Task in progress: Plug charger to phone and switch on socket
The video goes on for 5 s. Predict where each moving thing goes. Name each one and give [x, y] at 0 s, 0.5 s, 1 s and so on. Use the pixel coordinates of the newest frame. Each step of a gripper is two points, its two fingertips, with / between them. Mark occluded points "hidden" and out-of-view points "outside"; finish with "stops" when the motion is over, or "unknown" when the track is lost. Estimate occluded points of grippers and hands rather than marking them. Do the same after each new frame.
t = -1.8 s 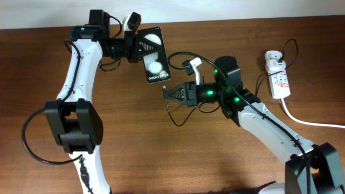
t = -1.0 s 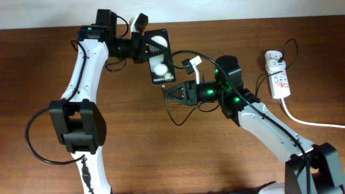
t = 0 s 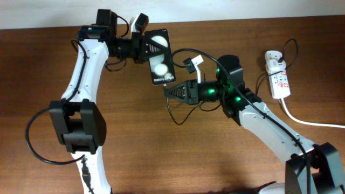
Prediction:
black flip phone: [160, 57] [160, 57] [160, 57] [159, 55] [159, 55] [162, 64] [169, 76] [177, 77] [176, 74] [175, 75] [176, 80]
black charger cable: [232, 96] [232, 96] [232, 96] [232, 96] [232, 96] [232, 98] [233, 102] [234, 104] stops
robot's left gripper: [167, 50]/[167, 50] [167, 49]/[167, 49] [167, 49]/[167, 49] [167, 49]/[167, 48] [166, 47]/[166, 47] [167, 56]/[167, 56] [173, 71]/[173, 71] [185, 69]/[185, 69] [185, 70]/[186, 66] [170, 68]/[172, 64] [167, 70]/[171, 66]
robot's right gripper: [166, 93]/[167, 93] [166, 93]/[167, 93] [167, 93]/[167, 93] [166, 91]/[166, 91] [167, 88]/[167, 88] [173, 95]/[177, 94] [173, 99]/[179, 96] [170, 92]/[172, 91] [170, 90]/[170, 90] [170, 91]/[170, 91] [171, 93]/[171, 93]

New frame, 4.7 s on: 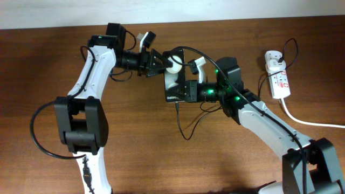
black flip phone: [175, 75] [176, 83] [178, 91] [196, 79] [204, 68] [202, 68] [203, 69] [205, 70] [206, 73] [207, 75] [206, 76]
black charger cable: [235, 103] [236, 105] [237, 106] [243, 110] [247, 113] stops
robot's left gripper: [168, 69]/[172, 64] [165, 72]/[170, 68] [143, 79]/[154, 77] [141, 80]/[154, 78] stops
robot's right gripper: [170, 91]/[170, 91] [172, 94]/[172, 94] [175, 104]/[175, 104] [201, 105]/[201, 105] [201, 78]/[201, 78] [199, 81]/[199, 81] [201, 81]/[201, 81] [203, 82]/[203, 82] [203, 85]/[205, 85] [205, 88]/[212, 90] [215, 79]/[220, 80]

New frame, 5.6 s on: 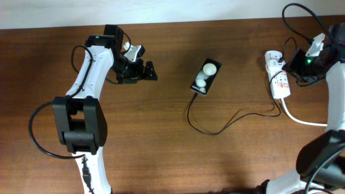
robot's right gripper: [283, 68]/[288, 71] [282, 65]/[282, 65] [302, 65]/[302, 65] [302, 72]/[302, 72] [290, 75]/[290, 75] [288, 72]/[288, 72] [283, 71]/[283, 71] stops

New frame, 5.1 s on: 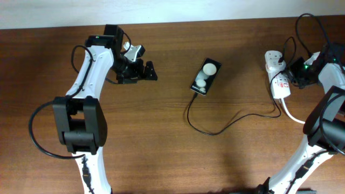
robot's right gripper: [282, 72]/[282, 72] [284, 72]/[284, 72] [282, 72]/[282, 72] [281, 73]/[281, 73] [300, 64]/[300, 64] [266, 71]/[266, 71] [240, 114]/[260, 106] [237, 118]/[268, 107] [243, 109]/[277, 100] [250, 92]/[284, 86] [243, 111]/[274, 106]

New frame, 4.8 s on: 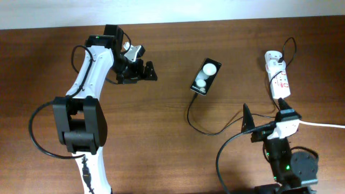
robot's left gripper: [137, 82]/[157, 79] [137, 82]/[157, 79] [137, 82]/[157, 79] [137, 82]/[157, 79] [144, 76]/[165, 76] [106, 67]/[138, 77] [78, 124]/[114, 129] [87, 125]/[119, 129] [93, 124]/[124, 128] [96, 122]/[126, 126] [97, 121]/[126, 125]
robot's right gripper: [246, 104]/[279, 99] [241, 113]/[272, 108] [235, 119]/[263, 114] stops

